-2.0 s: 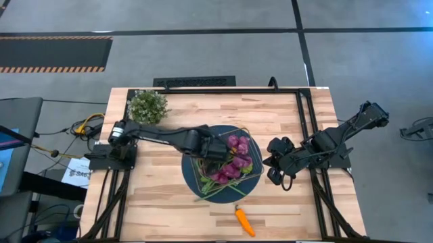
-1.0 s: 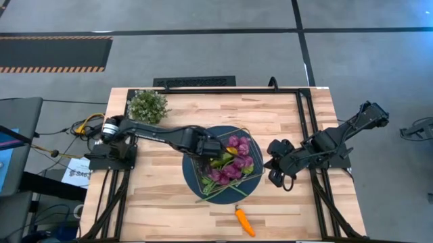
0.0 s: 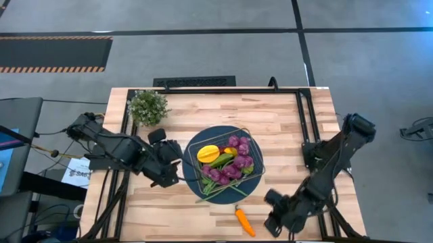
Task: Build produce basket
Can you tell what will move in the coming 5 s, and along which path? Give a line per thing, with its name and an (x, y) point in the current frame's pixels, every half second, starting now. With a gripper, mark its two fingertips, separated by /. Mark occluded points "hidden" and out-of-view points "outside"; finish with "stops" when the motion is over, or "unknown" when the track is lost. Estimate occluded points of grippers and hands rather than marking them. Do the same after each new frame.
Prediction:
orange chili pepper: (245, 221) (245, 221) (245, 221) (243, 223) (241, 224) (237, 219) (233, 200) hidden (227, 161) (228, 158) (230, 154)
robot's left gripper: (177, 151)/(180, 160) (176, 152)/(178, 162) (172, 154)/(175, 163) (172, 153)/(175, 163) (172, 153)/(175, 163) (172, 153)/(176, 163) (172, 157)/(175, 166) (170, 162)/(172, 172) (170, 162)/(172, 172) (170, 161)/(172, 171) (171, 159)/(173, 168)
robot's right gripper: (267, 224)/(268, 222) (248, 238)/(252, 233) (250, 230)/(256, 224) (245, 227)/(251, 220) (240, 233)/(246, 226) (239, 230)/(239, 229) (233, 205)/(234, 204) (231, 160)/(231, 159) (222, 161)/(222, 160) (224, 158)/(225, 156) (229, 162)/(234, 152)

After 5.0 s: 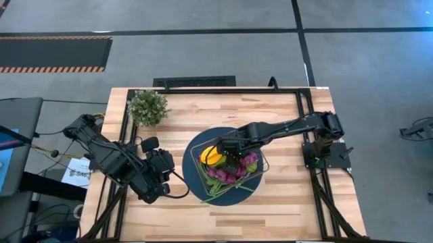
robot's left gripper: (171, 159)/(173, 168) (172, 155)/(174, 164) (167, 157)/(167, 157) (170, 161)/(170, 161) (177, 163)/(177, 163) (174, 152)/(174, 152) (170, 144)/(170, 144) (169, 136)/(169, 136) (168, 139)/(168, 139) (169, 144)/(169, 144) (171, 146)/(171, 146)
robot's right gripper: (229, 162)/(234, 152) (239, 148)/(244, 139) (275, 125)/(275, 125) (268, 149)/(268, 149) (263, 147)/(263, 147) (271, 145)/(271, 145) (278, 141)/(278, 141) (276, 139)/(276, 139) (276, 145)/(276, 145) (274, 148)/(274, 148) (273, 148)/(273, 148)

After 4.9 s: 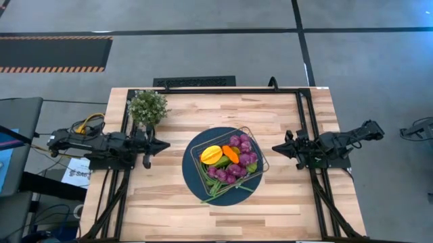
robot's left gripper: (171, 145)/(171, 145) (170, 150)/(170, 150) (170, 150)/(170, 150) (170, 150)/(170, 150) (170, 150)/(170, 150) (170, 150)/(170, 150) (170, 150)/(170, 150) (170, 150)/(170, 150) (170, 152)/(170, 152) stops

